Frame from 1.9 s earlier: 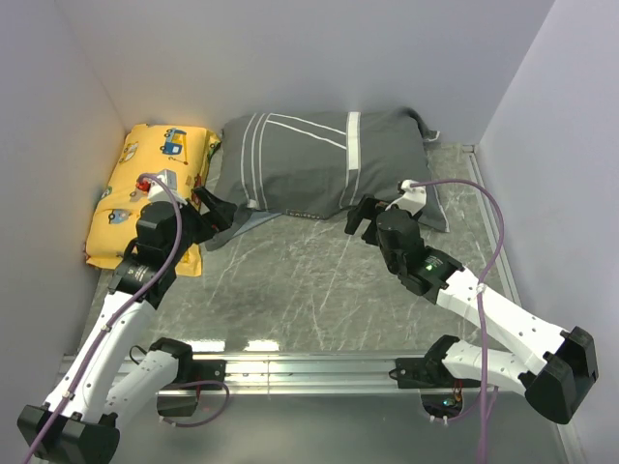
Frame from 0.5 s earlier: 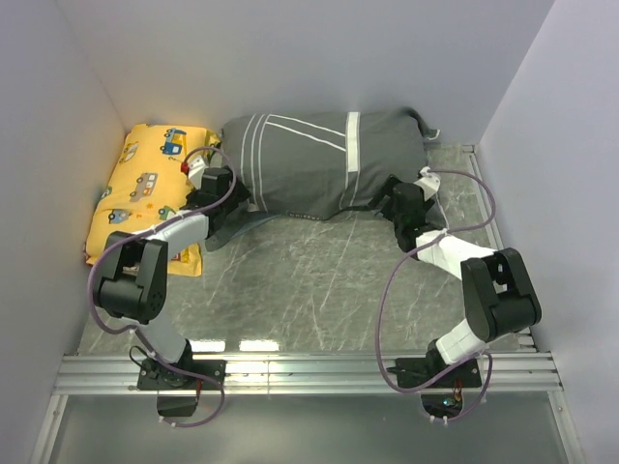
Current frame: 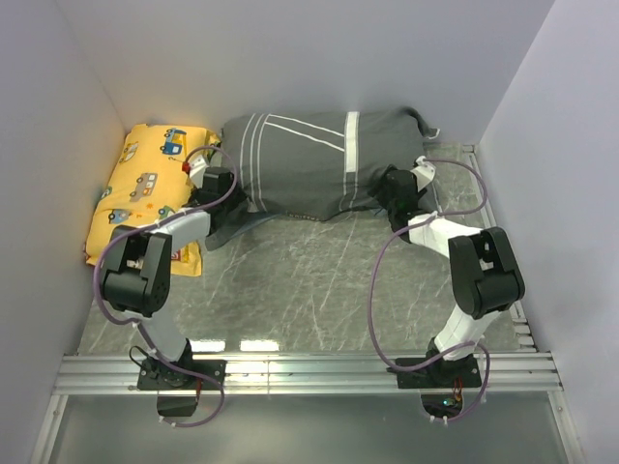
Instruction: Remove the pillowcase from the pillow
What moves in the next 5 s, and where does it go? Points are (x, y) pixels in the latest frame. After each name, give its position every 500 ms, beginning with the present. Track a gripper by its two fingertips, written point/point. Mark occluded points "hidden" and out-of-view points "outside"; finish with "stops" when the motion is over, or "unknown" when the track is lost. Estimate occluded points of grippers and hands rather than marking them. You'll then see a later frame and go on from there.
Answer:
grey striped pillowcase: (324, 166) (321, 166) (320, 211) (318, 230) (312, 236) (312, 235) (318, 231) (324, 223) (324, 222) (319, 216) (296, 213)
white pillow: (324, 164) (322, 164) (317, 209) (314, 228) (311, 233) (312, 233) (317, 229) (320, 222) (320, 220) (318, 213) (309, 206)
robot's left gripper: (223, 204)/(239, 192) (234, 192)/(234, 192) (204, 161)/(205, 161) (246, 148)/(247, 147) (271, 124)/(301, 122) (331, 245)/(359, 261) (317, 217)/(317, 217) (302, 192)/(302, 192) (305, 188)/(305, 188) (291, 179)/(291, 179) (273, 169)/(273, 169)
robot's right gripper: (377, 185)/(395, 197) (386, 187)/(386, 187) (413, 159)/(413, 159) (382, 190)/(382, 190) (376, 199)/(376, 199) (396, 208)/(396, 208) (404, 206)/(404, 206) (386, 165)/(402, 176) (358, 197)/(379, 202) (384, 207)/(384, 207) (412, 230)/(412, 230)

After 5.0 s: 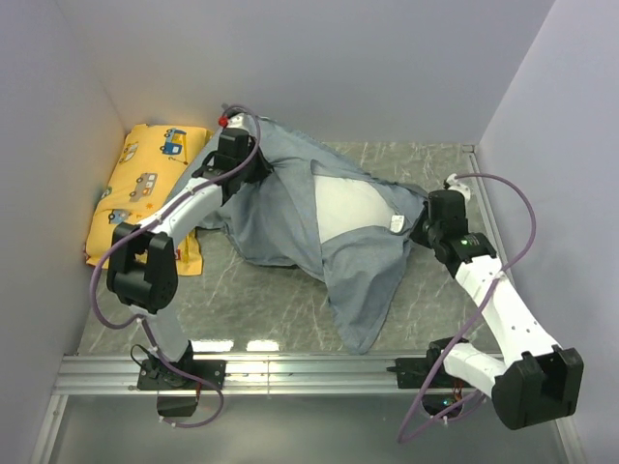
grey striped pillowcase: (296, 213) (298, 211) (297, 211) (295, 210) (295, 210) (295, 210) (298, 207) (289, 197) (284, 189) stops
white pillow: (309, 206) (309, 206) (309, 206) (306, 206) (305, 206) (305, 206) (306, 203) (297, 192) (292, 184) stops
robot's left gripper: (272, 169)/(272, 169) (287, 174)/(287, 174) (284, 168)/(284, 168) (278, 158)/(278, 158) (284, 162)/(308, 164) (323, 205)/(354, 216) (348, 215)/(348, 215) (322, 174)/(323, 174) (319, 170)/(319, 170) (322, 163)/(322, 163) (324, 161)/(324, 161)
robot's right gripper: (414, 229)/(414, 229) (382, 213)/(404, 219) (379, 247)/(379, 247) (370, 257)/(370, 257) (365, 259)/(365, 259) (363, 258)/(363, 258) (363, 248)/(363, 248) (367, 232)/(367, 232) (362, 240)/(362, 240) (348, 248)/(366, 250) (334, 261)/(359, 259)

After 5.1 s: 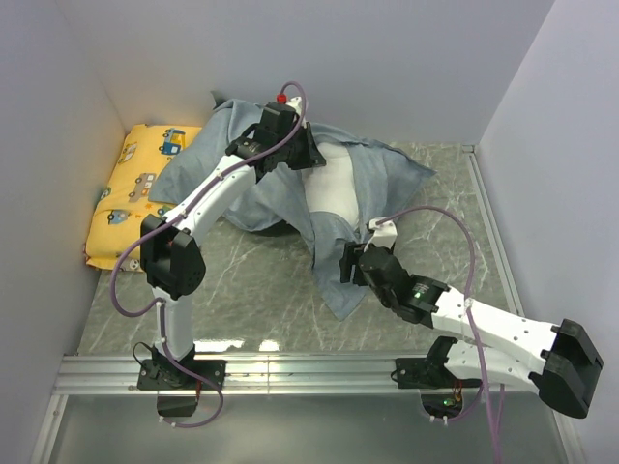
grey striped pillowcase: (283, 187) (295, 178) (295, 172) (288, 204) (283, 208) (277, 212) (276, 213) (280, 214) (286, 214) (288, 213) (291, 214)
white pillow: (293, 182) (298, 172) (286, 167) (291, 204) (298, 214) (306, 224) (313, 223) (325, 213) (337, 214) (341, 221) (344, 221)
robot's left gripper: (324, 161)/(324, 161) (316, 140)/(316, 140) (289, 127)/(289, 127) (308, 180)/(308, 180) (320, 197)/(320, 197) (306, 210)/(306, 210) (295, 215)/(295, 215) (320, 178)/(321, 178) (381, 195)/(381, 195) (354, 173)/(376, 170) (318, 189)/(340, 193)
robot's right gripper: (340, 261)/(364, 259) (356, 255)/(356, 255) (364, 257)/(364, 257) (341, 238)/(358, 239) (342, 224)/(369, 225) (411, 207)/(411, 207) (390, 208)/(390, 208) (405, 178)/(423, 189) (404, 169)/(427, 179) (387, 212)/(411, 218) (376, 224)/(392, 226)

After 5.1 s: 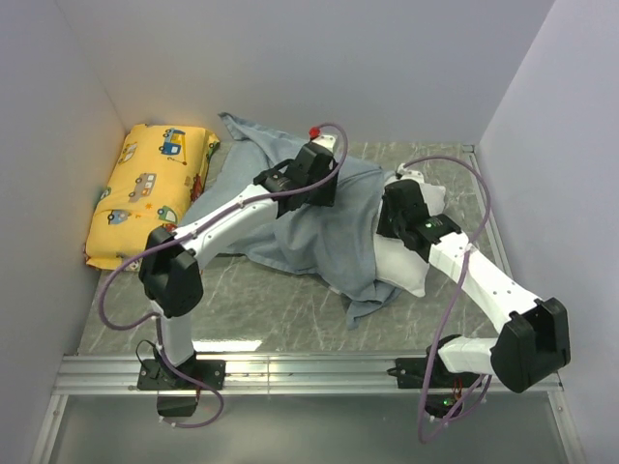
grey striped pillowcase: (291, 214) (287, 211) (283, 210) (283, 217) (283, 216) (285, 212) (289, 212) (298, 210) (291, 206) (292, 204) (295, 202)
white pillow: (344, 221) (351, 211) (360, 206) (361, 222) (364, 226) (361, 226) (362, 229) (368, 236) (355, 253) (352, 256) (355, 250)
robot's left gripper: (317, 193)/(333, 196) (272, 161)/(272, 161) (266, 166)/(266, 166) (277, 179)/(277, 179) (275, 174)/(284, 173) (257, 196)/(286, 194) (274, 235)/(280, 235) (217, 201)/(217, 201) (228, 206)/(228, 206) (230, 206)/(230, 206) (230, 200)/(230, 200)
robot's right gripper: (381, 224)/(387, 224) (403, 203)/(403, 203) (407, 200)/(407, 200) (346, 197)/(375, 194) (347, 214)/(347, 214) (343, 203)/(343, 203) (344, 198)/(344, 198) (367, 185)/(367, 185) (342, 205)/(365, 202) (300, 269)/(325, 249) (330, 258)/(330, 258)

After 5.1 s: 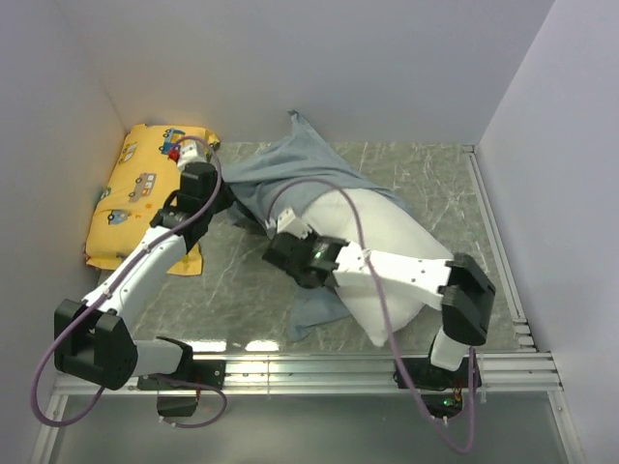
grey striped pillowcase: (296, 201) (255, 217) (283, 227) (285, 210) (285, 208) (284, 207) (284, 207) (284, 206) (286, 203) (286, 202) (273, 200)
white pillow: (356, 248) (349, 238) (354, 239) (360, 239) (362, 237) (363, 237) (363, 237) (363, 237) (363, 236) (365, 235) (363, 225)
robot's left gripper: (229, 190)/(229, 190) (233, 110)/(233, 110) (258, 159)/(284, 154) (280, 210)/(306, 209) (300, 202)/(300, 202) (297, 193)/(297, 193) (288, 194)/(314, 194) (308, 216)/(321, 218) (284, 200)/(291, 200) (298, 192)/(319, 196) (277, 171)/(277, 171)
robot's right gripper: (327, 248)/(327, 248) (357, 186)/(357, 186) (363, 196)/(363, 196) (361, 194)/(374, 195) (337, 215)/(363, 213) (344, 229)/(372, 229) (350, 227)/(377, 228) (349, 228)/(375, 229) (355, 227)/(367, 228) (352, 227)/(370, 227) (369, 217)/(369, 217)

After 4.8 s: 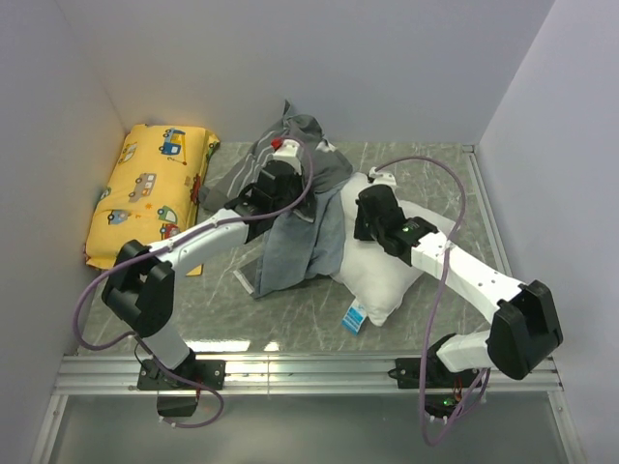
grey striped pillowcase: (286, 201) (263, 202) (263, 209) (268, 210) (275, 203) (270, 192) (265, 187) (267, 188) (268, 188) (276, 191) (263, 199)
white pillow: (366, 234) (363, 217) (365, 215) (368, 212) (369, 208) (372, 211) (363, 209) (366, 214) (371, 216) (379, 211) (383, 206)
robot's left gripper: (307, 189)/(307, 189) (231, 162)/(232, 162) (251, 181)/(251, 181) (266, 166)/(274, 165) (274, 210)/(304, 208) (282, 225)/(283, 225) (235, 205)/(235, 205) (246, 226)/(246, 226) (247, 227)/(247, 227) (247, 214)/(247, 214) (224, 205)/(224, 205)
robot's right gripper: (360, 226)/(360, 226) (399, 202)/(399, 202) (346, 219)/(374, 215) (337, 224)/(337, 224) (339, 215)/(339, 215) (339, 214)/(339, 214) (359, 198)/(359, 198) (335, 216)/(358, 214) (288, 234)/(311, 222) (328, 215)/(328, 215) (362, 218)/(362, 218)

